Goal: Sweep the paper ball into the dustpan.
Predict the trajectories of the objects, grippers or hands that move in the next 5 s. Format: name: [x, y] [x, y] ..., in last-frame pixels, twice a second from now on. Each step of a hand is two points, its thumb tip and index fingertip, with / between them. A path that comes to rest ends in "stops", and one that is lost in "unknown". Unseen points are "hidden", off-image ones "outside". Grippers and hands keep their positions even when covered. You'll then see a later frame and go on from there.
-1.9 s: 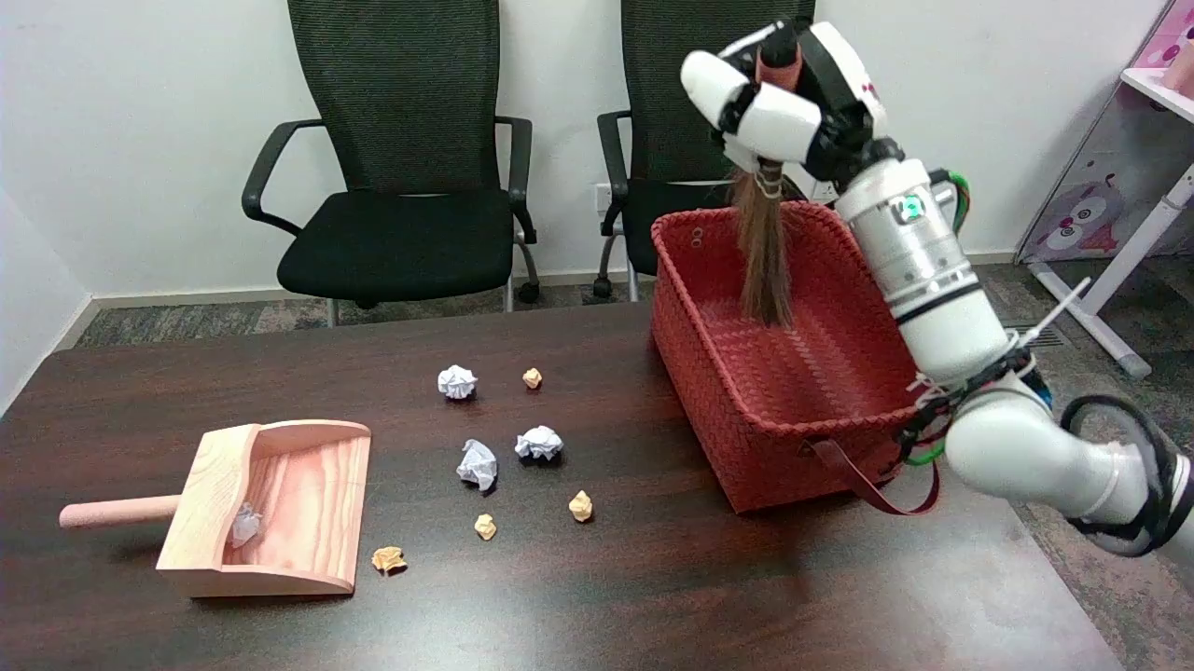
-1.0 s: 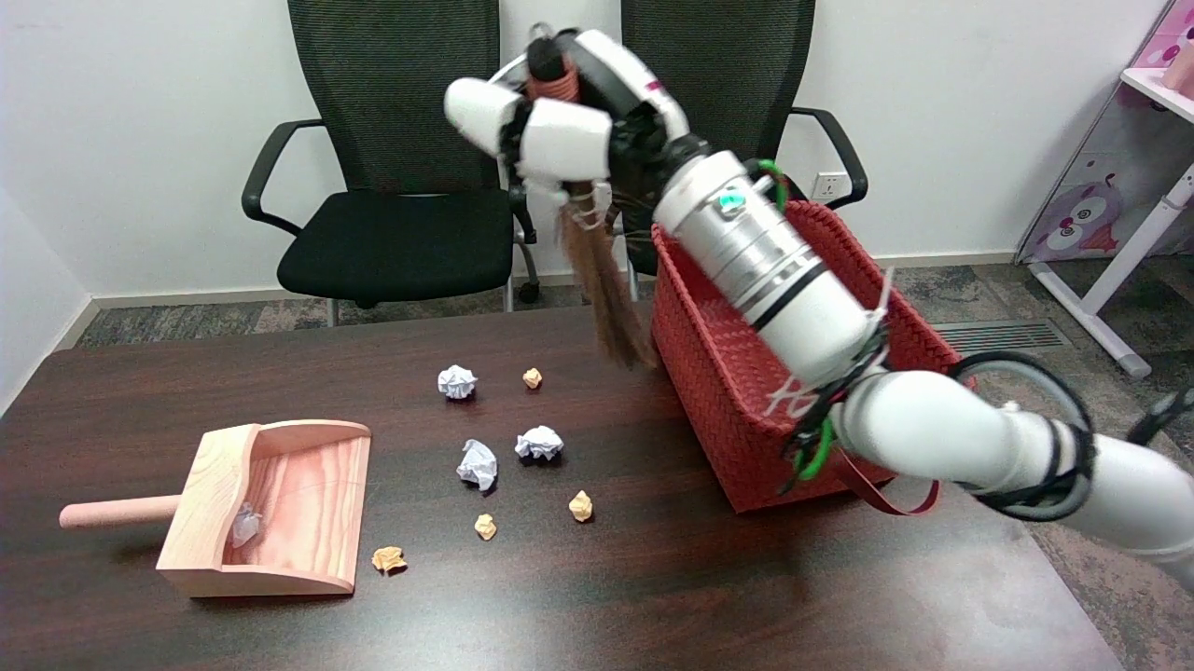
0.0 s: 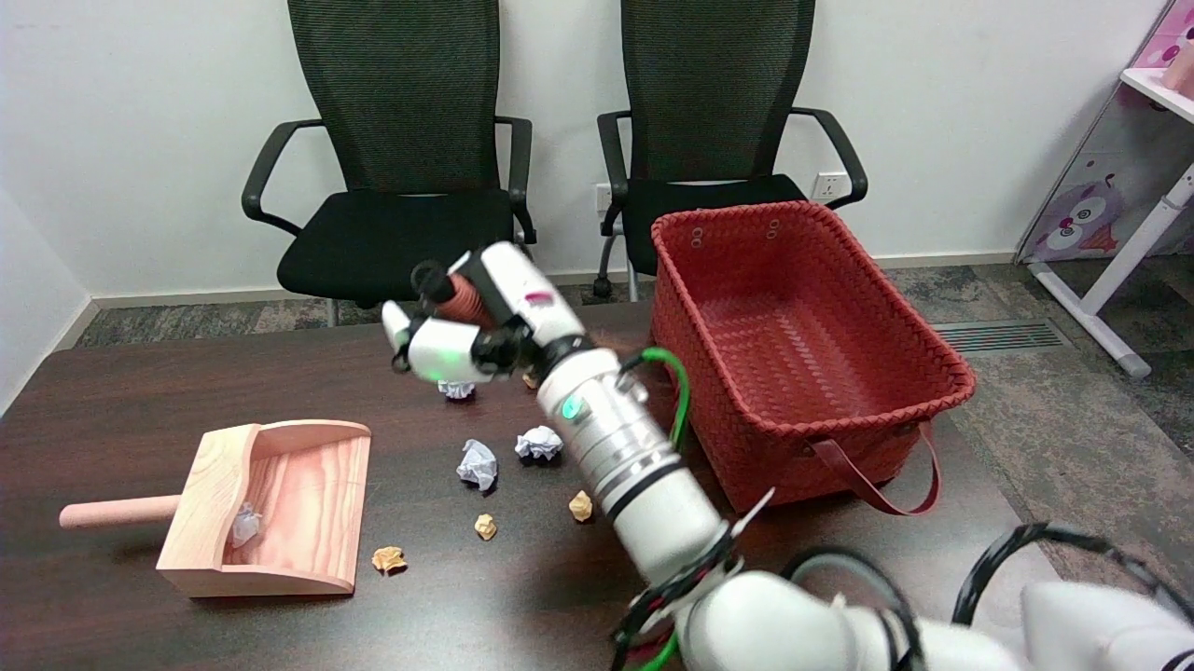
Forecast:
brown straw hand broom: [532, 367] [532, 432] [518, 440] [497, 443] [448, 444] [407, 426] [402, 415] [419, 419] [422, 428] [368, 462] [333, 487]
white crumpled paper ball: [478, 464] [478, 464] [478, 464] [478, 464] [434, 493] [407, 507] [401, 509] [400, 510] [399, 511] hidden hidden
white crumpled paper ball: [539, 444] hidden hidden hidden [422, 470] [403, 472] [391, 473] [389, 473] [388, 473] hidden hidden
small orange paper ball: [580, 505] hidden hidden hidden hidden [425, 527] [425, 527] [425, 527] [425, 527] hidden hidden
small orange paper ball: [485, 527] [485, 527] [485, 527] [485, 527] [449, 533] [422, 541] stops
five-fingered robot hand: [397, 324]/[433, 335] [373, 403]/[407, 410] [356, 415]/[386, 423] [344, 405]/[374, 414] [331, 363]/[364, 385] [343, 306]/[372, 347] [344, 290]/[371, 338] [314, 328]/[345, 362] [268, 374]/[304, 396] [164, 452]/[200, 468] [111, 489]/[148, 500]

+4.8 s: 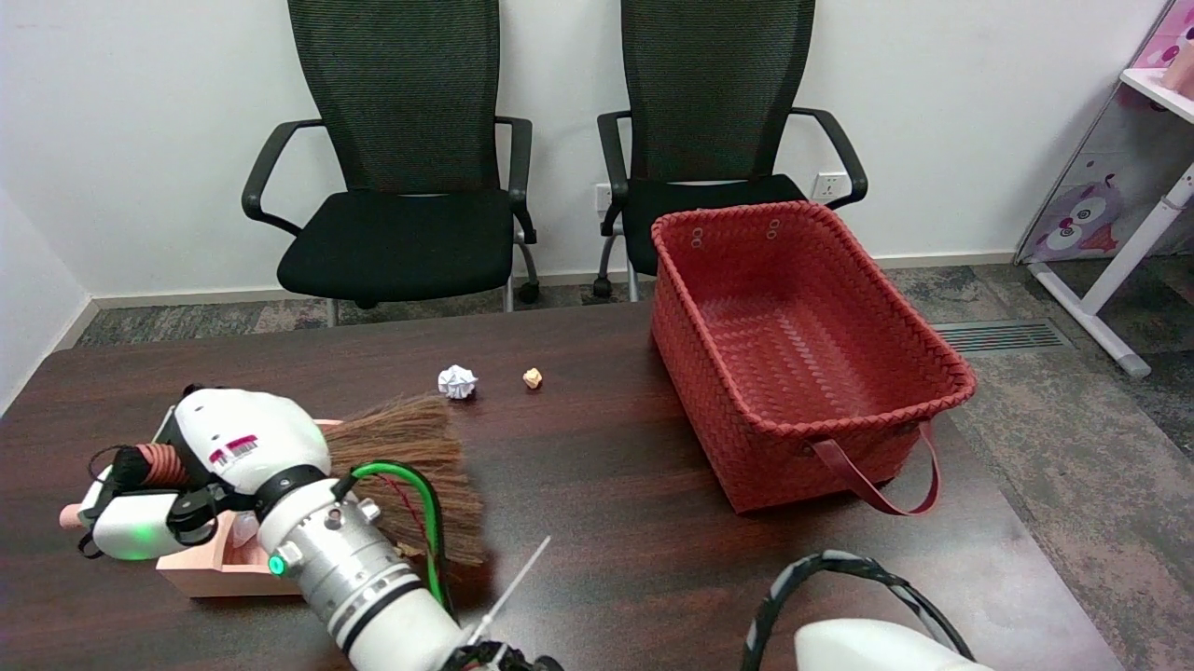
brown straw hand broom: [336, 483] [328, 493] [305, 484] [266, 460] [226, 436] [295, 399] [338, 341] [417, 287] [495, 270] [531, 297] [511, 333]
small orange paper ball: [532, 378] [532, 378] [532, 378] [532, 378] [532, 378] [532, 378] hidden [532, 378] [532, 378] [532, 378] [512, 397]
small orange paper ball: [414, 544] hidden hidden hidden [276, 561] stops
five-fingered robot hand: [101, 499]/[138, 511] [127, 473]/[162, 484] [132, 424]/[169, 443] [141, 342]/[176, 384] [149, 261]/[183, 324] [198, 242]/[237, 313] [194, 227]/[246, 276] [283, 192]/[326, 230] [375, 184]/[408, 213] [423, 206]/[451, 235] [412, 234]/[440, 261]

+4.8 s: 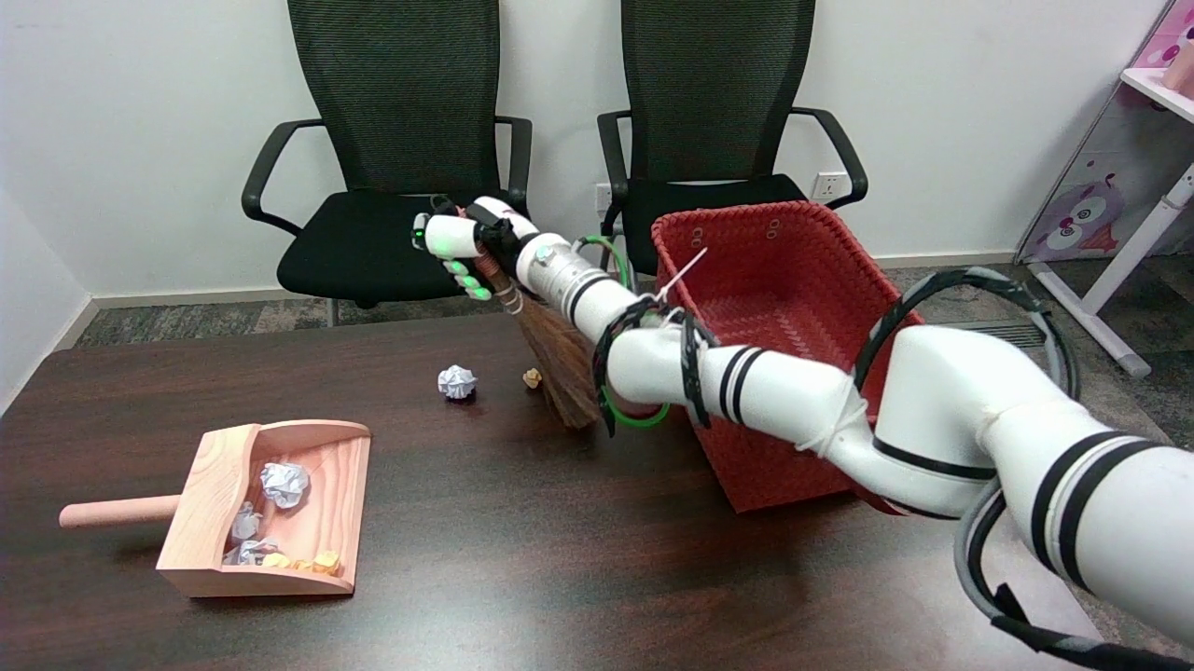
brown straw hand broom: [526, 319] [488, 355] [450, 392] [412, 429] [391, 378] [404, 302] [408, 280] [398, 322] [391, 383] [380, 428] [340, 434]
white crumpled paper ball: [457, 382] [447, 387] [436, 392] [425, 397] [425, 397] [425, 397] [425, 397] [425, 397] [425, 397] hidden hidden
small orange paper ball: [532, 378] [481, 425] [431, 472] [381, 518] hidden [381, 518] stops
five-fingered robot hand: [422, 227]/[450, 254] [398, 244]/[426, 273] [374, 260]/[402, 292] [351, 276]/[379, 311] [366, 195]/[393, 238] [351, 145]/[384, 189] [298, 181]/[345, 228] [250, 282]/[297, 307] [235, 372]/[278, 388] [220, 411]/[266, 431] [199, 371]/[252, 399]

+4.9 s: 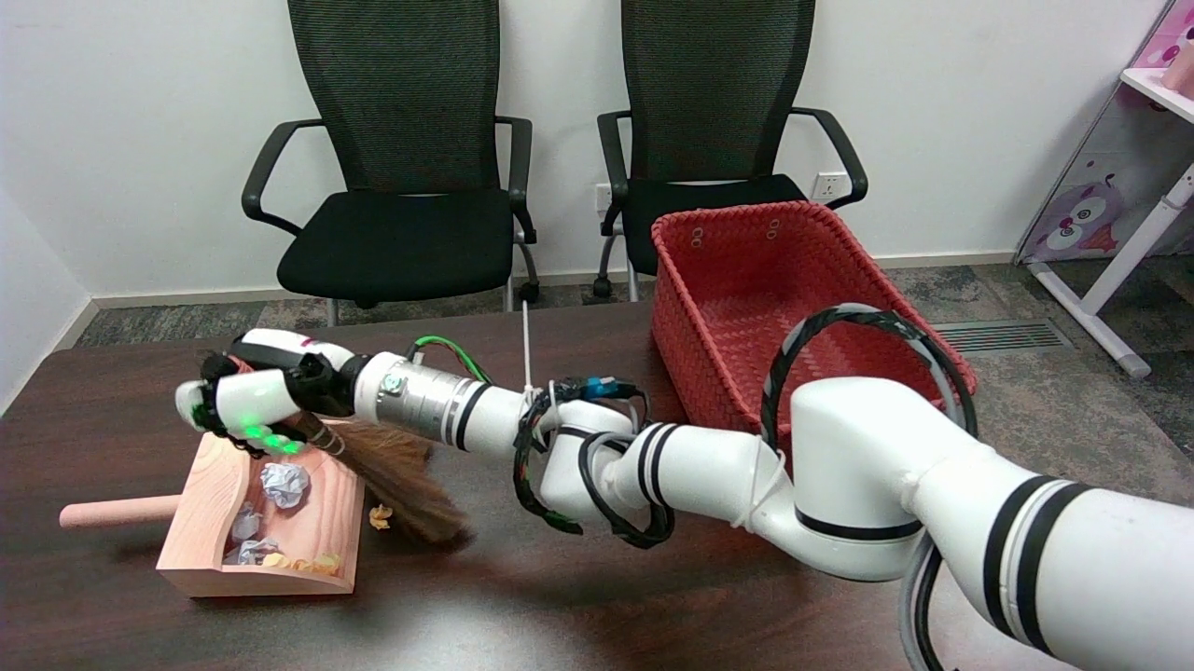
brown straw hand broom: [347, 447] [314, 379] [280, 311] [336, 257] [440, 309] [414, 414] [366, 456] [318, 490] [288, 489] [274, 457] [260, 425]
five-fingered robot hand: [188, 399]/[243, 423] [240, 261]/[288, 302] [291, 124]/[333, 181] [373, 58]/[403, 127] [392, 157]/[414, 216] [295, 302]/[328, 332] [170, 410]/[203, 430] [91, 469]/[129, 484] [107, 450]/[144, 469] [149, 368]/[183, 399] [191, 286]/[222, 330]

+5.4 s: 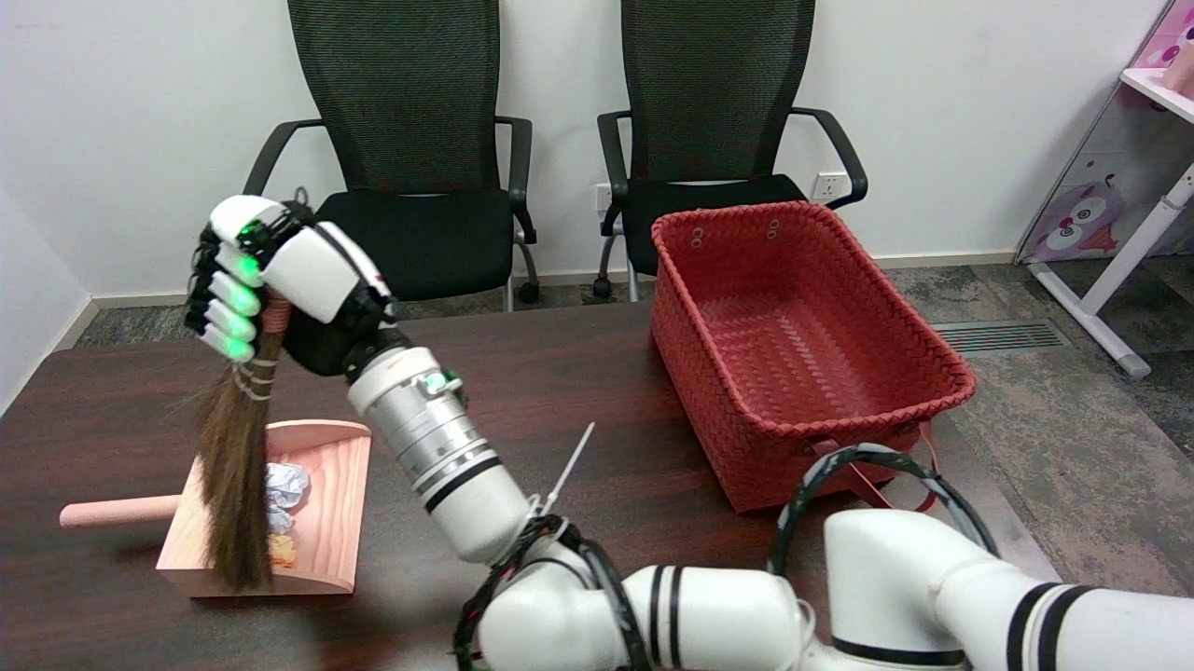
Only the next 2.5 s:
brown straw hand broom: [248, 399] [359, 353] [470, 307] [531, 290] [579, 280] [618, 272]
five-fingered robot hand: [224, 220]/[254, 274] [321, 189]/[350, 241] [419, 159]/[447, 208] [483, 146]/[510, 192] [539, 137]/[565, 181] [584, 130]/[608, 172]

